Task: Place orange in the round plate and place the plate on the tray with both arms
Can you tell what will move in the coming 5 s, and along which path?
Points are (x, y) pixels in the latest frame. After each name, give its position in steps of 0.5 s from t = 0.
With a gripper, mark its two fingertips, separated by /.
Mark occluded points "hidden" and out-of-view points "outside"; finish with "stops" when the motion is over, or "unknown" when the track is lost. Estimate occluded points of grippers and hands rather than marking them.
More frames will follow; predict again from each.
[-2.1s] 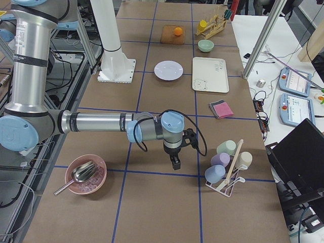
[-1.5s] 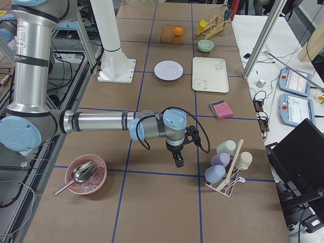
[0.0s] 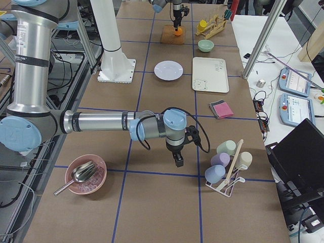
orange: (178, 31) (178, 31) (178, 31) (180, 32) (183, 33) (181, 42) (176, 56) (172, 67) (172, 71) (172, 71) hidden
robot's left gripper: (180, 26)/(177, 31) (181, 28)/(178, 33) (180, 30)/(177, 35) (180, 32)/(178, 36) (183, 33)/(180, 37) (184, 42)/(183, 46) (177, 58)/(176, 63) (173, 66)/(172, 73) (172, 62)/(170, 69) (181, 37)/(177, 44) (191, 14)/(186, 21)
robot's right gripper: (172, 148)/(178, 164) (172, 148)/(178, 164) (172, 148)/(178, 164) (172, 148)/(178, 164) (172, 148)/(177, 164) (172, 147)/(177, 163) (172, 147)/(177, 163) (172, 146)/(177, 163) (172, 143)/(177, 159) (180, 120)/(181, 136) (185, 91)/(182, 106)

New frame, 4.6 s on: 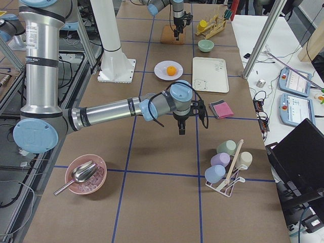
orange: (172, 71) hidden hidden (172, 71) (172, 71) (172, 71) (174, 69) (177, 66) (180, 64) (188, 58) (203, 61)
white round plate: (169, 70) (169, 70) (169, 70) (169, 70) (169, 70) (169, 70) (171, 68) (173, 65) (176, 63) (184, 57) (199, 60)
robot's left gripper: (182, 34)/(178, 40) (192, 12)/(187, 18) outside/(186, 0) outside outside stops
robot's right gripper: (181, 116)/(182, 131) (185, 88)/(182, 103) (180, 72)/(175, 85) (170, 65)/(165, 77) (164, 68)/(159, 79) (164, 72)/(159, 81) (166, 74)/(161, 81) (165, 75)/(164, 76) (170, 68)/(169, 69) (178, 60)/(178, 61) (192, 64)/(192, 64)

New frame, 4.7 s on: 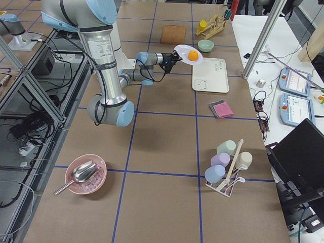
orange: (193, 56) (210, 65) (214, 69) (216, 72) stops
white round plate: (188, 55) (206, 63) (210, 68) (212, 71) stops
robot's right gripper: (183, 60)/(182, 60) (199, 66)/(199, 67) (208, 71)/(207, 72) (203, 66)/(199, 74) (200, 70)/(198, 80) (202, 87)/(204, 99) (194, 120)/(202, 134) (175, 146)/(184, 161) (166, 153)/(174, 169) stops

